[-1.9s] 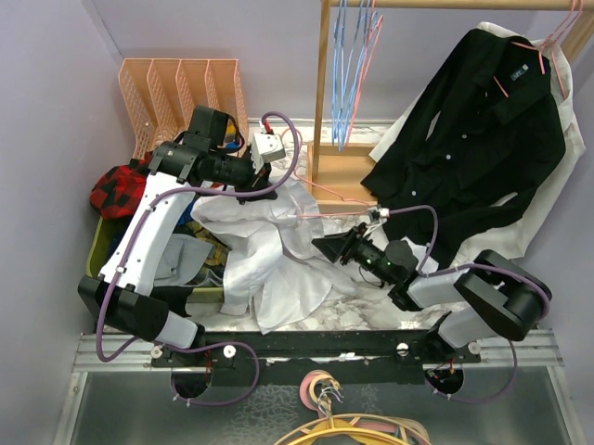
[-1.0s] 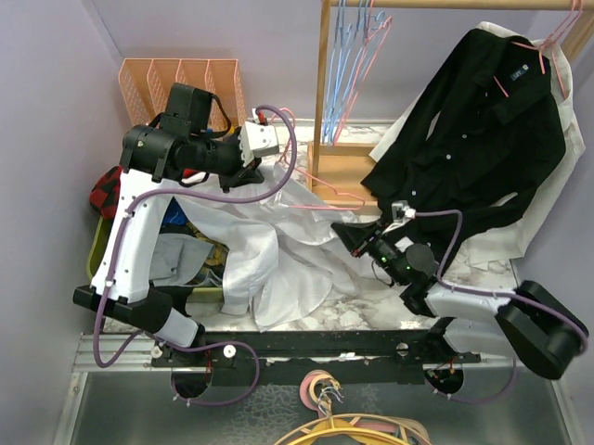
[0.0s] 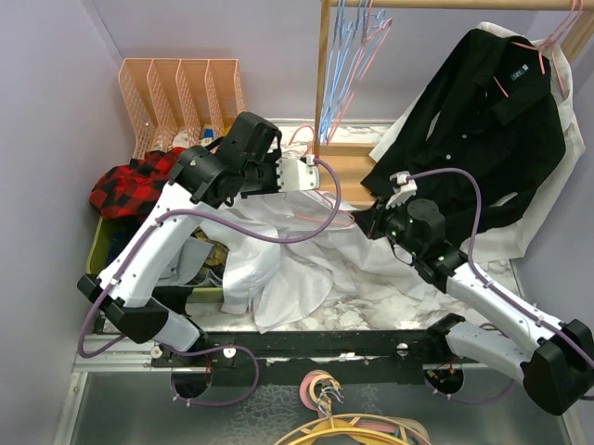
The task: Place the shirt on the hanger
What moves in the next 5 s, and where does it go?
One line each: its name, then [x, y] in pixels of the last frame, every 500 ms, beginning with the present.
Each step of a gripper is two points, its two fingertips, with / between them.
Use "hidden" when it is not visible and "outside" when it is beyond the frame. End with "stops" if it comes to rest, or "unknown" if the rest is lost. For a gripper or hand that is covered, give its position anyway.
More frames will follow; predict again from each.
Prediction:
white shirt: [291, 252] [295, 250] [299, 254] [305, 246] [307, 244] [308, 246] [306, 247] [304, 257] [300, 259] [288, 256] [293, 245]
pink wire hanger: [302, 191] [304, 185] [309, 196] [313, 186] [313, 183] [307, 185] [303, 177] [302, 205] [288, 213] [272, 205] [263, 191]
robot's left gripper: [261, 174]/[261, 176] [269, 169]/[269, 170] [266, 171]/[266, 172] [267, 165]/[267, 166] [272, 160]/[272, 162] [253, 167]/[253, 169] [270, 166]/[271, 167] [273, 195]/[273, 197] [267, 207]/[267, 208] [246, 197]/[247, 199] [242, 187]/[243, 189]
robot's right gripper: [354, 213]/[355, 212] [354, 207]/[355, 207] [356, 212]/[358, 211] [348, 208]/[349, 208] [335, 220]/[336, 220] [339, 197]/[340, 197] [334, 217]/[337, 216] [362, 227]/[382, 198] [372, 256]/[390, 223] [379, 231]/[380, 229] [401, 194]/[438, 156]

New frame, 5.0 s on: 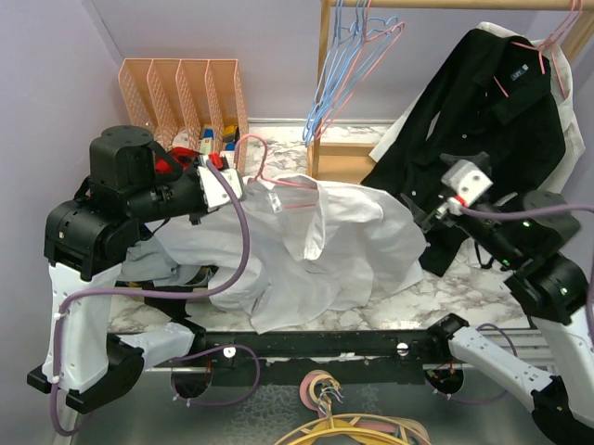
white shirt: [293, 245] [283, 230] [283, 229] [287, 240] [291, 247] [293, 248] [296, 252] [301, 253] [349, 238] [397, 187] [415, 158]
pink wire hanger: [263, 190] [245, 166] [242, 164] [261, 176] [280, 187] [292, 192] [310, 199] [341, 210] [410, 168] [433, 82] [480, 51]
robot's left gripper: [242, 187]/[243, 189] [233, 167]/[234, 169] [231, 165]/[232, 166] [249, 177]/[250, 178] [264, 184]/[264, 185] [276, 185]/[276, 186] [257, 160]/[268, 199] [207, 142]/[236, 173] [173, 110]/[213, 135] [172, 114]/[212, 136] [128, 108]/[177, 117]
robot's right gripper: [401, 194]/[438, 156] [364, 262]/[370, 216] [355, 241]/[368, 198] [337, 193]/[345, 164] [329, 199]/[329, 194] [323, 204]/[323, 200] [346, 217]/[347, 215] [372, 238]/[373, 236] [431, 194]/[434, 194] [443, 110]/[446, 110] [485, 70]/[488, 70]

